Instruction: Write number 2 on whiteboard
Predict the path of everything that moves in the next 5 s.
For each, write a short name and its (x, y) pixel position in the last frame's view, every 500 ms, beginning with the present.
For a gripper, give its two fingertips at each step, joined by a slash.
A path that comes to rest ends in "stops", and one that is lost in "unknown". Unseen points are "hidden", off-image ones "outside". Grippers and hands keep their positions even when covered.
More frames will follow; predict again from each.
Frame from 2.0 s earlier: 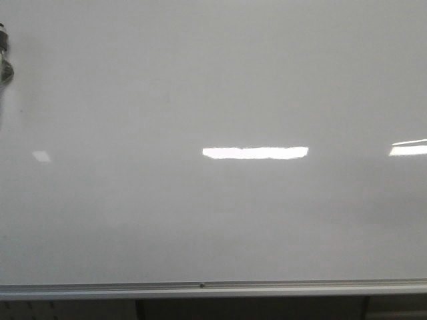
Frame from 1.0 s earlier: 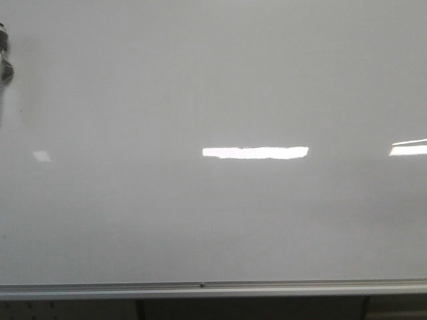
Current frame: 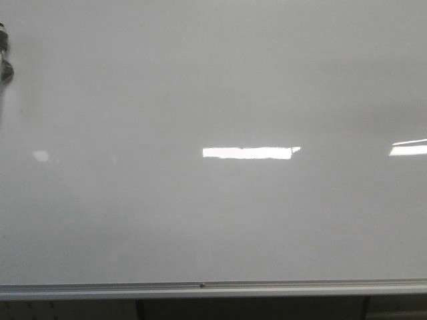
black and white marker with taped magnet: (2, 67) (2, 67) (2, 67) (2, 67) (2, 67) (2, 67) (2, 67) (2, 63) (1, 47) hidden (93, 23)
left gripper: outside outside outside outside outside outside (29, 64)/(19, 99) (26, 65)/(8, 96) (11, 59)/(0, 69) outside (85, 77)/(103, 56)

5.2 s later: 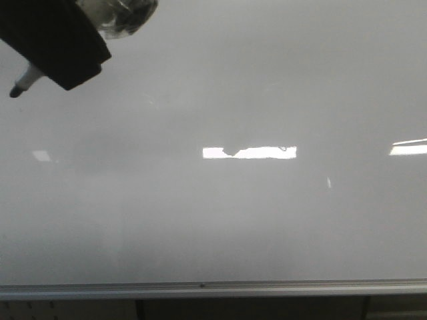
black and white marker with taped magnet: (93, 23) (104, 23) (101, 23) (103, 24) (230, 1) hidden (424, 26) (420, 0) (361, 15) (355, 39) (349, 63)
left gripper: (85, 77)/(103, 56) (95, 80)/(113, 61) (91, 80)/(110, 61) (97, 85)/(117, 63) outside outside outside outside outside outside outside
right gripper: outside outside outside outside outside outside outside outside (374, 14)/(381, 29) (365, 37)/(373, 56) (357, 59)/(367, 83)

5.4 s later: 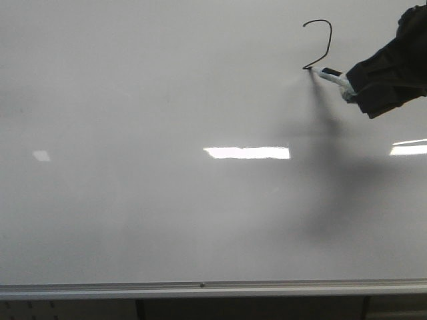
black and white marker with taped magnet: (345, 83) (341, 74) (338, 66) (319, 41) (319, 41) (315, 39) hidden hidden hidden hidden (14, 67)
left gripper: outside outside outside (232, 50)/(255, 25) (277, 100)/(299, 69) (271, 95)/(294, 67) outside outside outside outside (33, 75)/(29, 96)
right gripper: (350, 77)/(362, 104) (382, 55)/(390, 91) (415, 32)/(418, 79) (403, 8)/(406, 68) (402, 7)/(405, 67) (394, 5)/(398, 61) outside outside outside outside outside

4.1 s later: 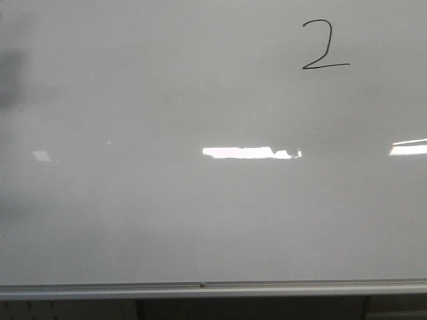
left gripper: outside outside (30, 73)/(27, 96) (19, 68)/(17, 93) outside outside outside outside outside outside outside

